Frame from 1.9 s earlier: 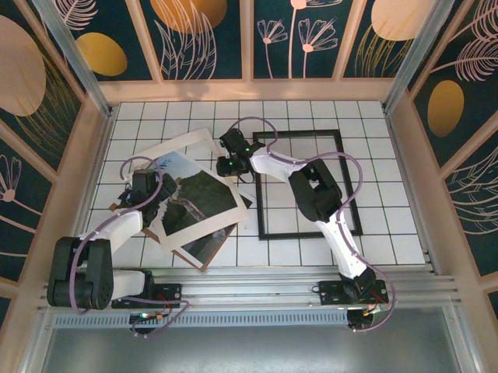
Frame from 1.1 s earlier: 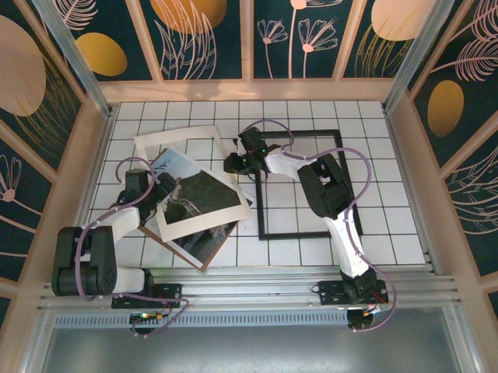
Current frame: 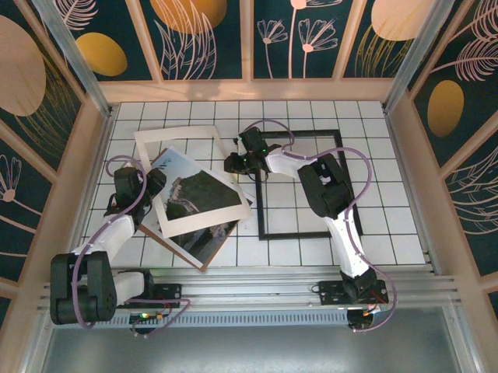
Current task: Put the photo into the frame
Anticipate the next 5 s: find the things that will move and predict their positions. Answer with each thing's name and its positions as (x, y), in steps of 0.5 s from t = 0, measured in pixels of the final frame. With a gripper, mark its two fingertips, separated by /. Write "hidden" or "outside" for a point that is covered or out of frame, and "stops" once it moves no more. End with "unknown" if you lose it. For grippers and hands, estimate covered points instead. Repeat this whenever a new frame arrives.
cream mat board: (191, 178) (192, 176) (194, 176) (187, 154) (184, 137) (185, 130) (219, 141) (248, 157) (273, 172) (283, 181) (282, 185)
landscape photo: (185, 204) (185, 204) (185, 204) (185, 204) (185, 204) (176, 204) (167, 206) stops
black picture frame: (303, 183) (303, 183) (303, 183) (303, 183) (303, 183) (295, 187) (284, 190) stops
brown backing board: (182, 207) (182, 207) (182, 207) (182, 207) (182, 207) (173, 208) (164, 209) stops
robot's left gripper: (153, 181)/(160, 174) (156, 178)/(159, 175) (161, 174)/(161, 173) (158, 146)/(158, 145) (156, 131)/(157, 130) (156, 124)/(156, 124) (191, 127)/(191, 127) (242, 138)/(242, 138) (256, 160)/(256, 159) (250, 175)/(250, 175) (246, 178)/(246, 177)
robot's right gripper: (227, 168)/(231, 169) (227, 168)/(231, 169) (223, 163)/(235, 164) (311, 118)/(331, 125) (336, 151)/(355, 160) (324, 165)/(341, 172) (318, 160)/(335, 168) (350, 139)/(368, 149) (345, 139)/(363, 149) (339, 140)/(358, 149) (336, 141)/(354, 150)

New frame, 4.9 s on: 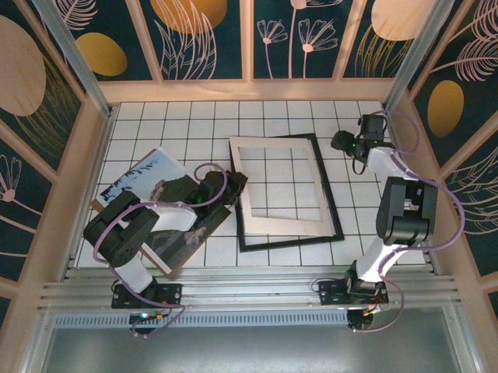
robot's left gripper: (247, 178)/(247, 177) (247, 183)/(249, 178) (247, 185)/(253, 178) (246, 182)/(248, 181) (245, 186)/(251, 181) (245, 187)/(256, 179) (245, 188)/(260, 180) (245, 189)/(262, 182) (239, 190)/(259, 184) (233, 191)/(255, 186) (212, 176)/(237, 171)
robot's right gripper: (337, 141)/(355, 150) (333, 142)/(351, 150) (328, 143)/(346, 151) (325, 145)/(343, 152) (324, 146)/(342, 153) (323, 146)/(341, 153) (322, 146)/(340, 153) (320, 146)/(338, 153) (319, 147)/(337, 154) (318, 147)/(336, 154) (300, 149)/(319, 153)

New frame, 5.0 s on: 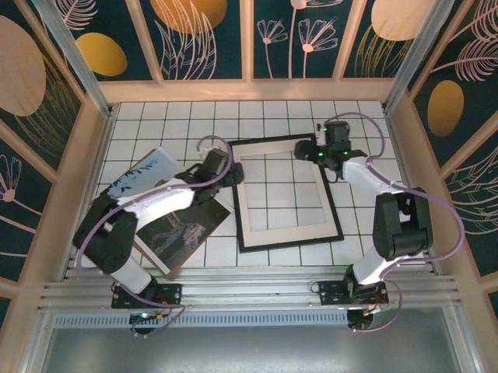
landscape photo: (165, 206) (165, 206) (170, 203) (175, 200) (180, 197) (180, 197) (181, 196) (183, 195) stops
brown backing board: (162, 210) (162, 210) (164, 207) (167, 205) (169, 202) (169, 202) (170, 201) (172, 199) stops
robot's left gripper: (211, 176)/(236, 170) (140, 204)/(159, 187) (127, 212)/(145, 192) (132, 210)/(148, 191) (152, 193)/(168, 177) (126, 195)/(144, 176) (139, 204)/(154, 187) stops
robot's right gripper: (299, 149)/(318, 153) (214, 175)/(231, 171) (200, 185)/(217, 179) (198, 187)/(213, 183) (209, 184)/(224, 183) (211, 181)/(226, 180) (205, 180)/(218, 180) (208, 174)/(223, 172) (211, 178)/(226, 175) (210, 178)/(223, 177) (214, 177)/(222, 177)

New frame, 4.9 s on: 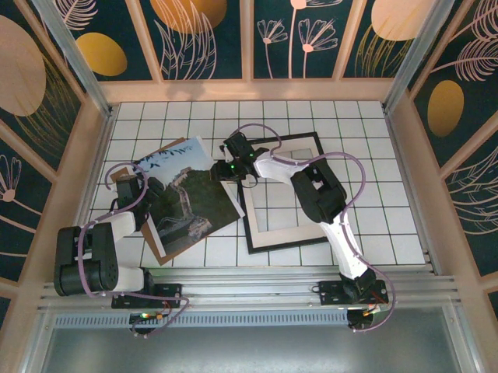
landscape photo: (184, 194) (184, 192) (183, 191) (186, 188) (203, 173) (223, 150) (224, 152) (222, 155) (222, 148) (185, 117) (193, 146)
robot's left gripper: (140, 201)/(156, 184) (140, 201)/(156, 184) (140, 201)/(156, 184) (141, 200)/(156, 184) (169, 169)/(187, 162) (228, 175)/(249, 190) (228, 173)/(244, 186) (233, 172)/(237, 174) (221, 162)/(222, 162) (178, 129)/(178, 129) (173, 163)/(173, 163)
robot's right gripper: (213, 177)/(222, 177) (214, 176)/(219, 175) (213, 176)/(218, 174) (211, 172)/(212, 172) (230, 151)/(230, 151) (246, 131)/(246, 131) (247, 131)/(247, 131) (247, 133)/(247, 133) (249, 115)/(257, 125) (272, 100)/(282, 109) (249, 147)/(257, 160)

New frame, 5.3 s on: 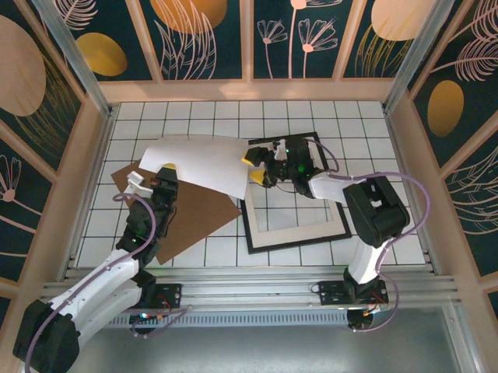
landscape photo: (198, 164) (205, 167) (228, 174) (251, 180) (274, 186) (282, 185) (285, 187) (285, 187) (286, 188) stops
robot's left gripper: (171, 164)/(171, 164) (174, 174)/(174, 174) (177, 190)/(178, 186) (167, 201)/(176, 187) (174, 184)/(192, 173) (180, 178)/(201, 168) (181, 177)/(202, 168) (182, 176)/(203, 167) (183, 176)/(204, 167) (182, 177)/(204, 168) (165, 180)/(189, 169)
robot's right gripper: (242, 159)/(250, 174) (238, 157)/(242, 166) (242, 158)/(243, 159) (264, 164)/(264, 164) (294, 167)/(294, 167) (304, 165)/(304, 165) (306, 169)/(307, 169) (306, 170)/(306, 170) (304, 166)/(314, 170) (312, 166)/(325, 170) (286, 156)/(302, 156)

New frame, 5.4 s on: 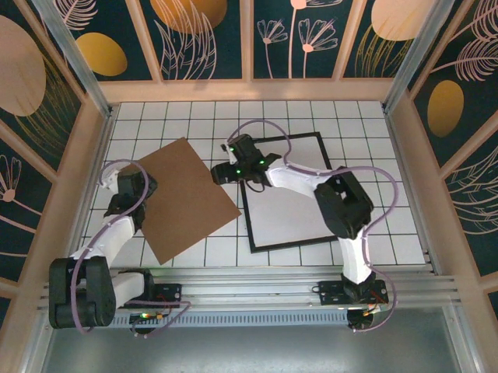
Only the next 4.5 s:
landscape photo: (289, 190) (289, 190) (289, 190) (295, 189) (299, 188) stops
black picture frame: (289, 190) (289, 190) (289, 190) (295, 189) (299, 188) stops
brown backing board: (174, 197) (174, 197) (174, 197) (183, 193) (191, 190) (192, 189) (193, 183) (193, 177) (191, 176) (190, 174)
robot's left gripper: (124, 198)/(143, 178) (128, 211)/(146, 192) (131, 211)/(147, 193) (147, 197)/(162, 181) (145, 202)/(162, 186) (149, 201)/(164, 185) (148, 191)/(161, 174) (150, 173)/(160, 156) (152, 168)/(154, 149) (159, 175)/(161, 155)
robot's right gripper: (217, 174)/(235, 168) (208, 175)/(225, 172) (203, 179)/(217, 178) (220, 177)/(235, 177) (219, 176)/(234, 177) (219, 176)/(234, 177) (218, 171)/(235, 175) (222, 167)/(237, 173) (222, 167)/(237, 173) (215, 170)/(230, 177)

